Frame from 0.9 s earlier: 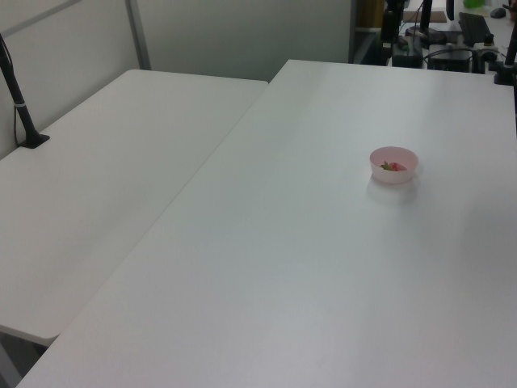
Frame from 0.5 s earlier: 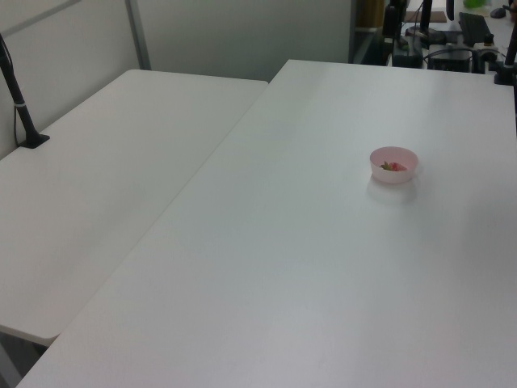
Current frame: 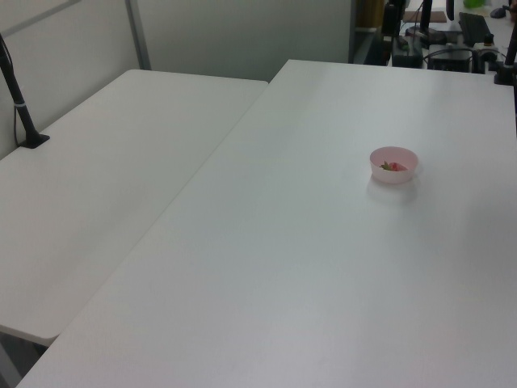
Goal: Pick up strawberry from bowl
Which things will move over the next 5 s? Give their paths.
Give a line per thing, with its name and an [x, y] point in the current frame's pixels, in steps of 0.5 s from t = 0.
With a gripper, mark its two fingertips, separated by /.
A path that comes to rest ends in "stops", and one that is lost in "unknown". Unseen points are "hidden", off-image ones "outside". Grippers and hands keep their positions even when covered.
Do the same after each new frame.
red strawberry: [393, 169] [393, 169] [393, 169] [393, 169] [393, 169] [393, 169] [395, 169] [394, 168] [388, 154] [388, 132] [399, 109]
gripper: [394, 38]/[387, 51] [386, 58]/[382, 72] [387, 104]/[390, 118] [393, 128]/[400, 142] [387, 143]/[395, 157] [388, 147]/[397, 161] [392, 156]/[402, 170] [395, 163]/[401, 171] [392, 158]/[398, 165] [391, 126]/[395, 133] [402, 104]/[406, 111]

